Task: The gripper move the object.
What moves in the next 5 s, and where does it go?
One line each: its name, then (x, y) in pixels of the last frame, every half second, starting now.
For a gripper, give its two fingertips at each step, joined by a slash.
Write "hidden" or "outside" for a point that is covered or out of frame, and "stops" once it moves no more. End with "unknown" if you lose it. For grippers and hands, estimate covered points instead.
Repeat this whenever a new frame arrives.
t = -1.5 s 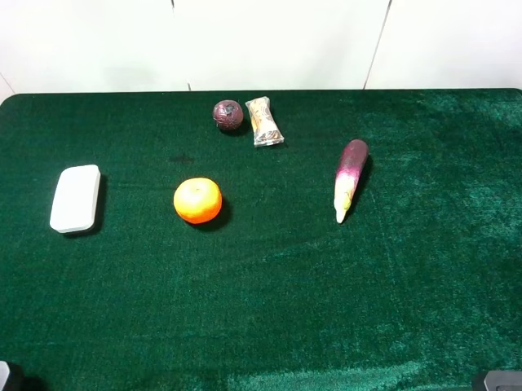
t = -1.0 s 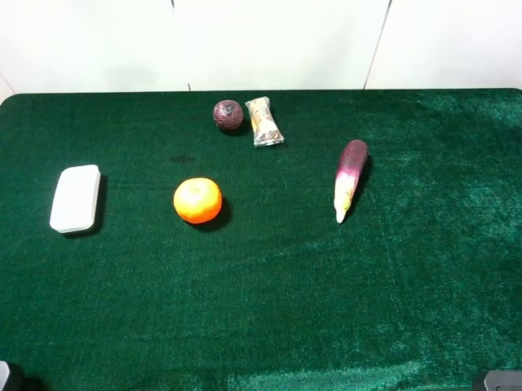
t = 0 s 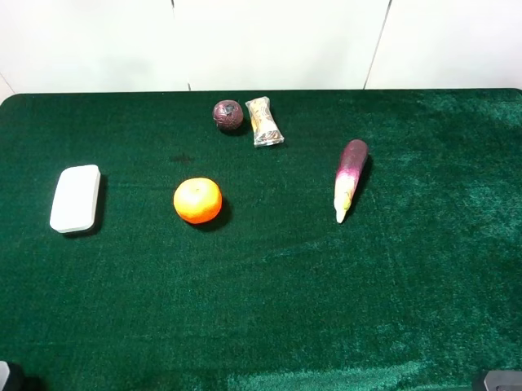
white rectangular box: (75, 199) (75, 199) (75, 199) (75, 199) (75, 199) (75, 199) (75, 199) (75, 199) (73, 200) (73, 200) (73, 188)
black robot gripper: outside outside (0, 167)/(23, 159) (0, 175)/(45, 166) (5, 186)/(77, 176) (23, 192)/(90, 182) (41, 202)/(100, 191) (50, 207)/(102, 194) (51, 204)/(95, 197) (51, 203)/(94, 197) (50, 193)/(94, 186)

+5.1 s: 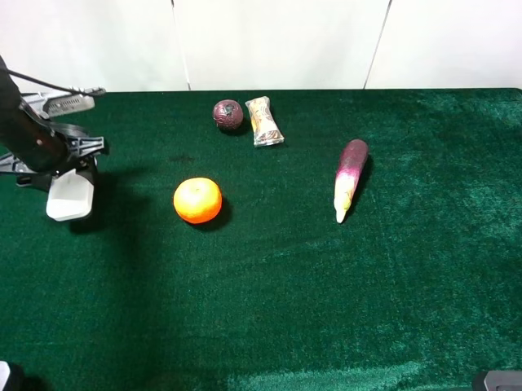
white rectangular box: (73, 186) (53, 173) (33, 160) (44, 148) (69, 136) (104, 143) (150, 170) (189, 192) (227, 213) (235, 226) (235, 231)
black robot gripper: (50, 191)/(94, 183) (27, 176)/(80, 170) (4, 161)/(67, 156) (15, 148)/(78, 147) (41, 135)/(101, 138) (78, 135)/(135, 147) (128, 156)/(179, 174) (171, 178)/(214, 199) (212, 198)/(248, 223) (221, 213)/(253, 237) (221, 219)/(252, 242)

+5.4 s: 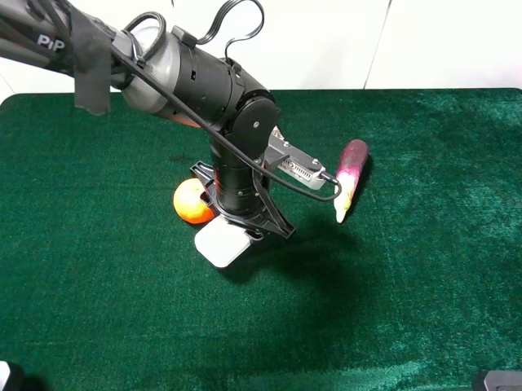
black robot gripper: (221, 219)/(252, 243) (222, 210)/(260, 238) (222, 200)/(268, 234) (223, 191)/(275, 229) (191, 150)/(254, 195) outside outside outside outside outside outside

